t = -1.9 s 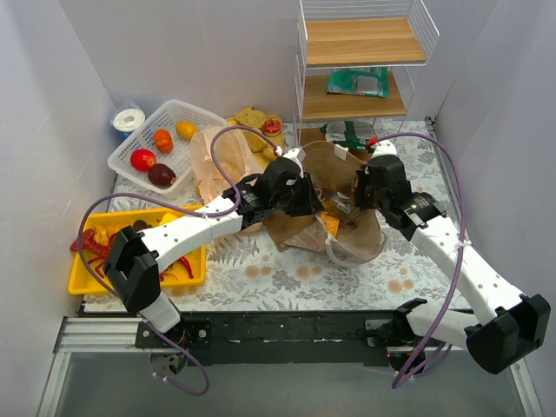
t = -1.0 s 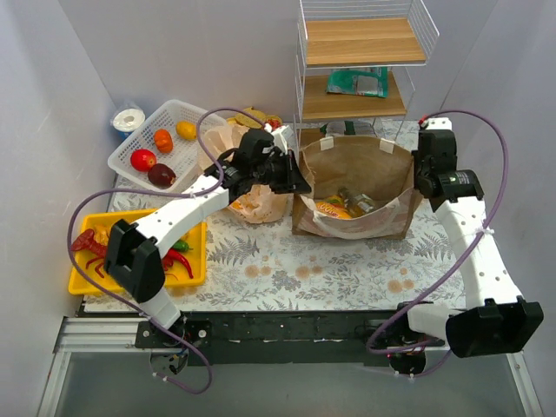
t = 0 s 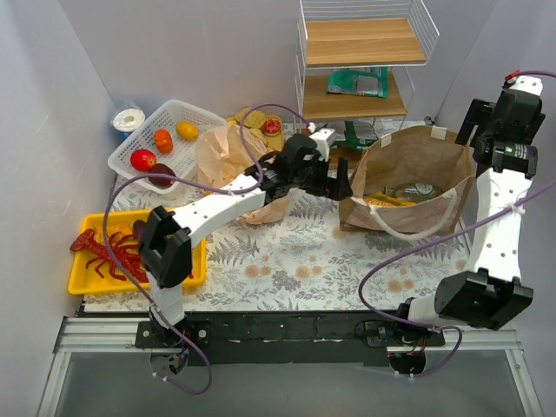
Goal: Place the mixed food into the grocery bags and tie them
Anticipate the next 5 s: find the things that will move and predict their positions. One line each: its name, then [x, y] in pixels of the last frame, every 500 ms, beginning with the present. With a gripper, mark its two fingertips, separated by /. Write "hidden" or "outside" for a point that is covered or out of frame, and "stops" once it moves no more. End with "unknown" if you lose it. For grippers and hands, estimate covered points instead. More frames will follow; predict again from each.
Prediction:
peach plastic bag: [242, 175] [242, 175] [242, 175] [242, 175] [242, 175] [272, 201] [289, 213] [291, 215] [292, 216] stops
robot's left gripper: [324, 185]/[351, 192] [207, 147]/[239, 144] [207, 165]/[237, 163] [206, 164]/[234, 163] [199, 164]/[224, 160] [233, 173]/[255, 174] [251, 204]/[252, 204] stops
robot's right gripper: [471, 134]/[509, 143] [315, 147]/[345, 141] [275, 194]/[300, 187] [261, 193]/[287, 187] [277, 193]/[278, 193] [318, 224]/[319, 224] [319, 222]/[340, 216] [296, 228]/[310, 219] [303, 241]/[315, 233] [315, 248]/[320, 244] [310, 235]/[311, 235]

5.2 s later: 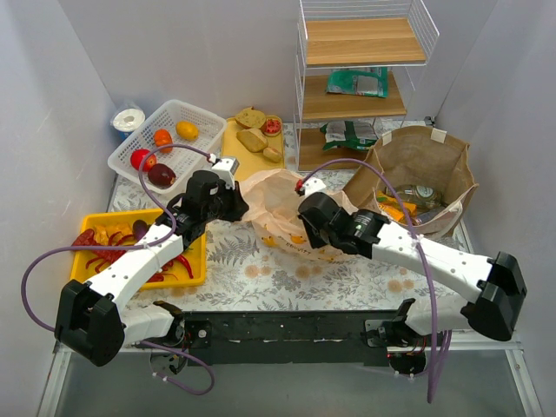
peach plastic bag: [297, 215] [298, 221] [291, 217] [294, 222] [294, 228] [294, 229] [294, 229] [294, 230] [295, 230] stops
yellow bell pepper: hidden hidden hidden hidden [172, 226] [172, 226] [173, 227] [228, 189] [285, 211] [305, 235] [307, 238]
robot's left gripper: [248, 206]/[249, 207] [249, 208]/[250, 209] [231, 209]/[232, 209] [214, 196]/[241, 198] [168, 195]/[196, 181] [156, 229]/[179, 210] [163, 230]/[176, 220] [204, 175]/[222, 171] [286, 214]/[305, 218] [277, 206]/[307, 213] [170, 211]/[196, 193]
robot's right gripper: [311, 233]/[312, 233] [317, 214]/[317, 214] [332, 197]/[332, 197] [353, 201]/[353, 201] [343, 208]/[343, 208] [342, 208]/[342, 208] [341, 210]/[341, 210] stops

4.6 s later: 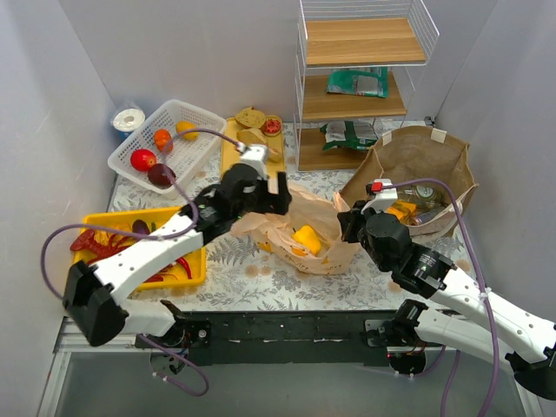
green chili pepper: [171, 243] [171, 243] [172, 242] [175, 238] [180, 223] hidden [182, 240] [184, 242] [187, 246] stops
robot's left gripper: [260, 192]/[291, 196] [169, 238]/[193, 218] [168, 247]/[186, 225] [177, 247]/[189, 232] [185, 239]/[192, 230] [243, 192]/[250, 190] [305, 237]/[313, 235] [231, 208]/[254, 196] [180, 235]/[201, 221] [186, 231]/[205, 220] [182, 234]/[202, 219]
robot's right gripper: [340, 213]/[340, 213] [341, 213]/[341, 213] [346, 212]/[346, 212] [346, 212]/[346, 212] [348, 212]/[348, 212] [347, 215]/[347, 215] [347, 216]/[347, 216] [349, 217]/[349, 217] stops

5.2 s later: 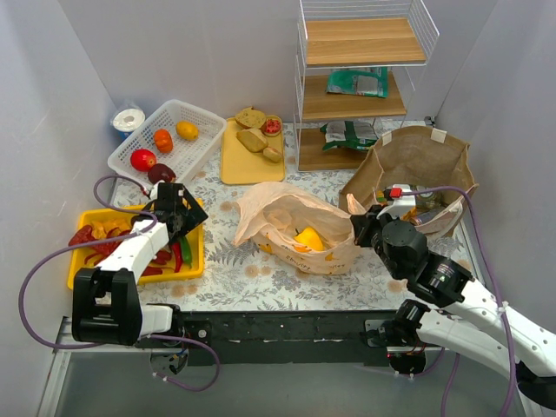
green chili pepper: [183, 248] [184, 249] [188, 248] [191, 246] [205, 238] [271, 215] [297, 239] [299, 221] [304, 212] [302, 209] [296, 207]
robot's left gripper: [180, 235]/[201, 219] [170, 232]/[188, 218] [176, 233]/[189, 224] [181, 243]/[195, 234] [187, 219]/[190, 217] [284, 204]/[287, 203] [303, 229]/[307, 227] [296, 206]/[300, 203] [298, 195]/[304, 188] [283, 208]/[307, 199] [169, 144]/[196, 129]

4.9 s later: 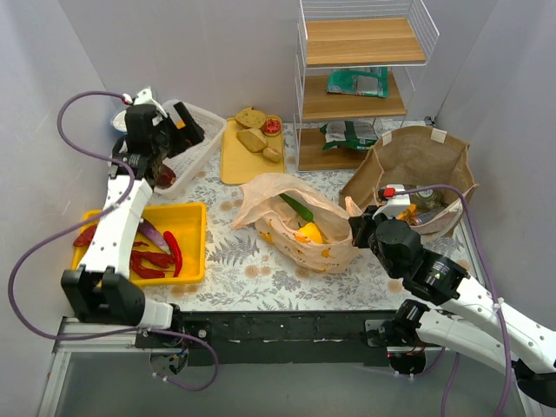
dark red apple: [161, 175] [161, 175] [165, 176] [215, 158] [301, 200] [324, 234] [327, 244] stops
robot's left gripper: [177, 145]/[205, 131] [150, 165]/[176, 153] [151, 175]/[171, 167] [165, 152]/[185, 144] [299, 189]/[320, 193] [310, 213]/[338, 218] [224, 139]/[254, 135] [235, 138]/[259, 134] [244, 138]/[267, 133] [252, 137]/[266, 133] [254, 146]/[255, 146]

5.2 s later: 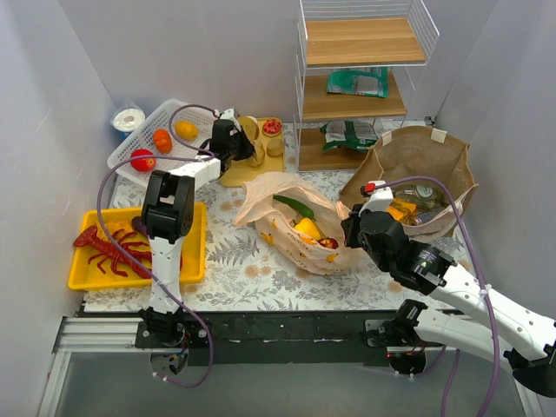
golden bread roll: [255, 153] [287, 176] [318, 199] [323, 229] [320, 228] [316, 229] stops
red chili pepper: [175, 254] [175, 254] [175, 254] [175, 254] [175, 254] [175, 254] [175, 254] [175, 252] [178, 243] [182, 233] [184, 226]
robot's left gripper: [253, 149]/[254, 149] [250, 130]/[251, 130] [311, 185]/[313, 185] [321, 231]/[322, 232] [321, 214]/[322, 214] [311, 233]/[313, 233] [284, 203]/[314, 210] [155, 205]/[182, 188] [162, 241]/[181, 228] [173, 236]/[179, 232] [178, 182]/[183, 177]
robot's right gripper: [343, 221]/[343, 221] [345, 221]/[345, 221] [350, 218]/[350, 218] [363, 221]/[363, 221] [358, 228]/[358, 228] [358, 227]/[358, 227] [361, 227]/[361, 227] [362, 227]/[362, 227] [374, 225]/[374, 225] [375, 225]/[375, 225] [365, 227]/[365, 227]

